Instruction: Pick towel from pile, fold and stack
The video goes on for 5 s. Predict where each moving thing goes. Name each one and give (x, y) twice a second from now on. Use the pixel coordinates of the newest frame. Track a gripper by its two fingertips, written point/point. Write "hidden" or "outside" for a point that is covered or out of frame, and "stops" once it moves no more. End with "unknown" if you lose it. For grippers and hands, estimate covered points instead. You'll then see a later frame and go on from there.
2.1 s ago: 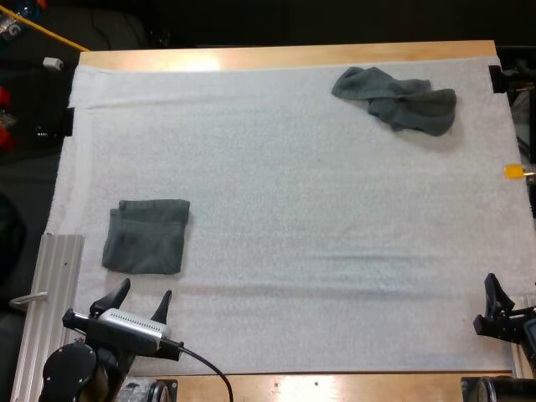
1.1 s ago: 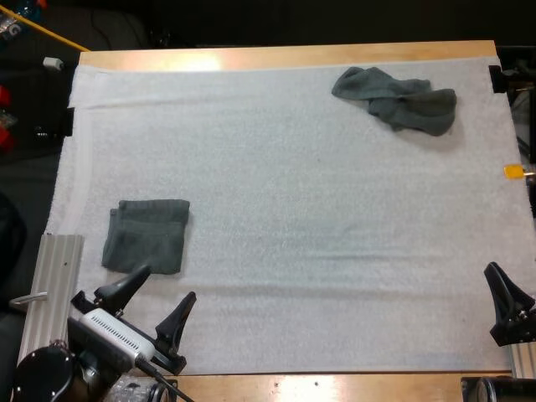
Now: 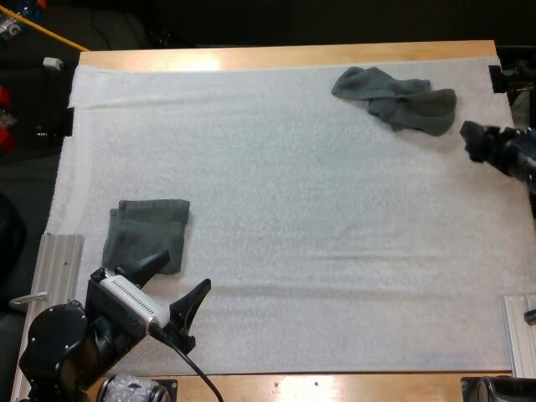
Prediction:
dark grey towel: (398, 100) (398, 100) (398, 100) (396, 96) (394, 93) (379, 119) (363, 196) (330, 237) (314, 233) (317, 226) (317, 226)
robot's left gripper: (170, 260)/(206, 283) (170, 260)/(206, 283) (170, 260)/(206, 283) (170, 260)/(206, 283) (170, 260)/(206, 283) (172, 262)/(208, 285) (173, 263)/(208, 286) (173, 263)/(208, 286) (173, 263)/(208, 286) (174, 269)/(209, 291) (175, 294)/(209, 312)
robot's right gripper: (471, 128)/(515, 122) (433, 101)/(475, 97) (411, 99)/(449, 95) (410, 121)/(441, 116) (429, 106)/(432, 105) (421, 103)/(424, 102) (396, 177)/(398, 175) (361, 211)/(364, 209) (307, 187)/(343, 159) (357, 225)/(383, 204) (363, 264)/(390, 250)

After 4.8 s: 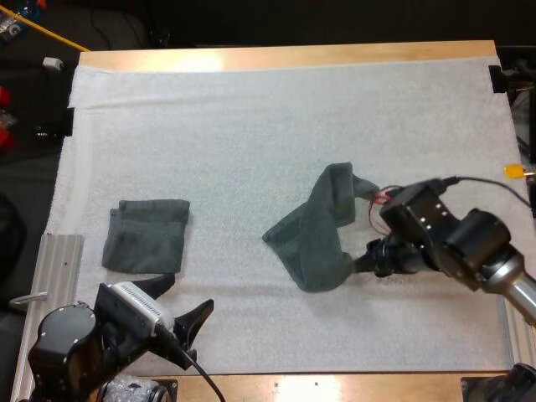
dark grey towel: (317, 226) (317, 226) (317, 225) (317, 224) (321, 227) (343, 241) (351, 248) stops
robot's left gripper: (175, 283)/(209, 303) (178, 300)/(211, 319) (180, 301)/(212, 319) (180, 301)/(212, 319) (180, 301)/(212, 319) (180, 300)/(212, 320) (193, 289)/(224, 308) (249, 278)/(275, 300) (282, 268)/(309, 287) (291, 267)/(318, 283) (300, 266)/(325, 279)
robot's right gripper: (371, 254)/(398, 237) (354, 270)/(379, 259) (343, 271)/(368, 263) (337, 265)/(358, 260) (362, 253)/(363, 253) (421, 287)/(422, 287) (435, 300)/(436, 300) (434, 299)/(435, 299) (433, 298)/(434, 297) (430, 294)/(431, 294) (430, 294)/(431, 294)

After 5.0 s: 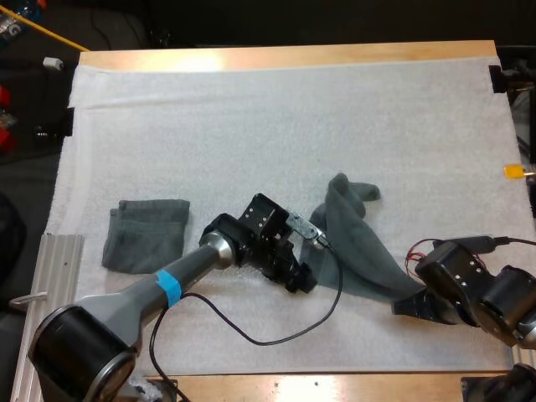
dark grey towel: (350, 249) (351, 249) (354, 249) (358, 252) (345, 262) (330, 259) (320, 253) (313, 246) (307, 239) (309, 231) (311, 226)
robot's left gripper: (300, 266)/(325, 279) (316, 282)/(339, 297) (327, 284)/(332, 287) (327, 271)/(328, 272) (306, 260)/(307, 261) (278, 241)/(279, 242) (258, 259)/(259, 259) (257, 192)/(258, 193) (254, 163)/(255, 163) (250, 152)/(270, 153) (242, 153)/(270, 159)
robot's right gripper: (430, 294)/(431, 294) (430, 294)/(431, 294) (430, 294)/(431, 294) (430, 294)/(431, 294) (419, 271)/(420, 271) (425, 233)/(426, 233) (426, 249)/(427, 248) (370, 199)/(370, 199) (385, 163)/(385, 163) (368, 136)/(387, 134) (371, 136)/(412, 128)

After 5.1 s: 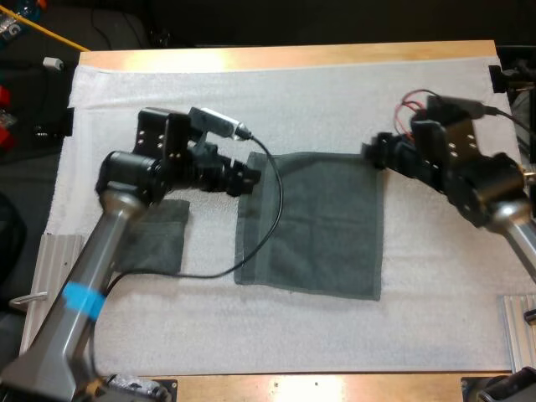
robot's left gripper: (237, 161)/(266, 166) (203, 202)/(235, 213) (189, 263)/(220, 272) (191, 286)/(221, 293) (191, 285)/(222, 292) (191, 283)/(222, 290) (191, 283)/(222, 290) (201, 271)/(231, 277) (218, 258)/(246, 260) (233, 267)/(259, 266) (245, 271)/(268, 266)
robot's right gripper: (379, 143)/(421, 135) (415, 196)/(460, 185) (432, 259)/(476, 252) (398, 301)/(433, 299) (372, 289)/(403, 293) (368, 288)/(389, 293) (370, 287)/(379, 290) (375, 284)/(375, 284) stops

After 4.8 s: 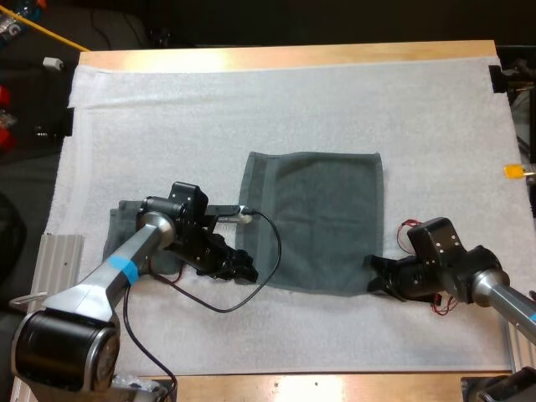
dark grey towel: (312, 224) (312, 231) (313, 237) (317, 249) (318, 241) (317, 227) (316, 224) stops
robot's left gripper: (239, 271)/(263, 268) (249, 272)/(265, 268) (249, 284)/(250, 284) (267, 314)/(268, 315) (269, 247)/(270, 247) (261, 221)/(262, 221) (257, 210)/(258, 210) (262, 202)/(279, 197) (243, 204)/(265, 205) (215, 237)/(241, 242) (201, 265)/(228, 271)
robot's right gripper: (375, 283)/(376, 283) (375, 283)/(376, 283) (378, 284)/(378, 284) (399, 309)/(400, 309) (376, 248)/(377, 248) (373, 207)/(373, 208) (380, 197)/(380, 198) (365, 155)/(386, 165) (357, 173)/(380, 171) (379, 208)/(416, 199) (404, 218)/(446, 205)

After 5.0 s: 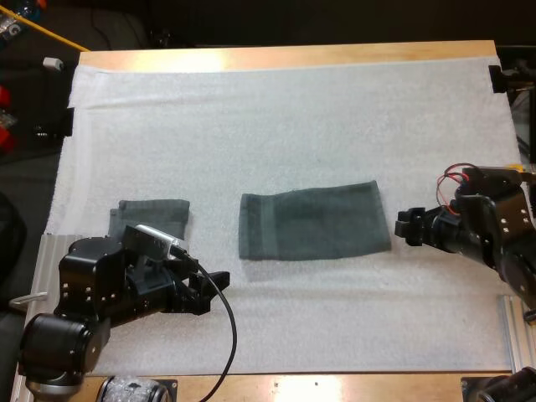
dark grey towel: (314, 223) (314, 223) (314, 223) (314, 223) (314, 223) (346, 226) (364, 230) (357, 231) (353, 231) stops
robot's left gripper: (201, 265)/(228, 271) (198, 262)/(226, 263) (195, 262)/(222, 257) (192, 261)/(220, 256) (191, 266)/(219, 260) (190, 270)/(219, 265) (191, 270)/(220, 266) (194, 271)/(222, 267) stops
robot's right gripper: (404, 218)/(446, 205) (420, 207)/(459, 199) (411, 201)/(441, 197) (387, 217)/(413, 214) (357, 219)/(379, 219) (394, 226)/(394, 226) (442, 213)/(443, 213) (357, 229)/(357, 229) (326, 231)/(345, 225) (302, 244)/(330, 236) (293, 256)/(321, 249)

